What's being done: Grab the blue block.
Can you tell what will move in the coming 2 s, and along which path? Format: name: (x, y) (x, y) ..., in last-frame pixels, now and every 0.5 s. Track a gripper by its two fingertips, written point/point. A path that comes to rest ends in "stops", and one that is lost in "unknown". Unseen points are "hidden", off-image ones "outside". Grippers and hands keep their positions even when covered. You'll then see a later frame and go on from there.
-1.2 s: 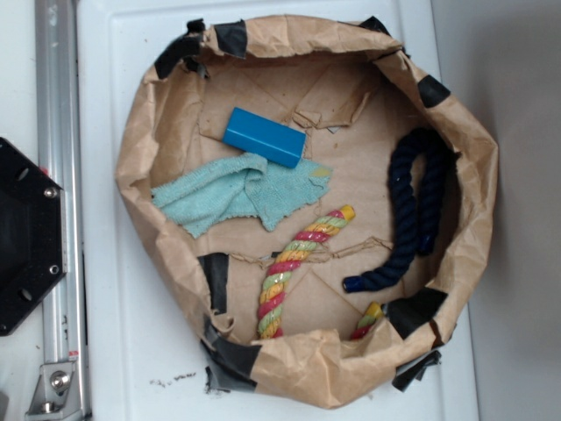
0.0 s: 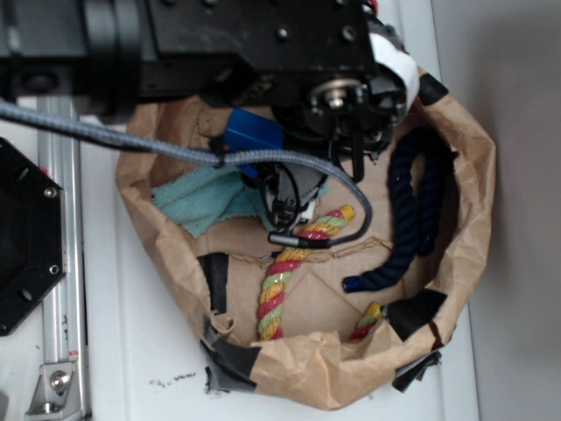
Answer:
robot's right gripper: (315, 96)/(300, 187) (284, 106)/(255, 184) (267, 66)/(234, 140) (271, 57)/(241, 128) (280, 103)/(256, 164)

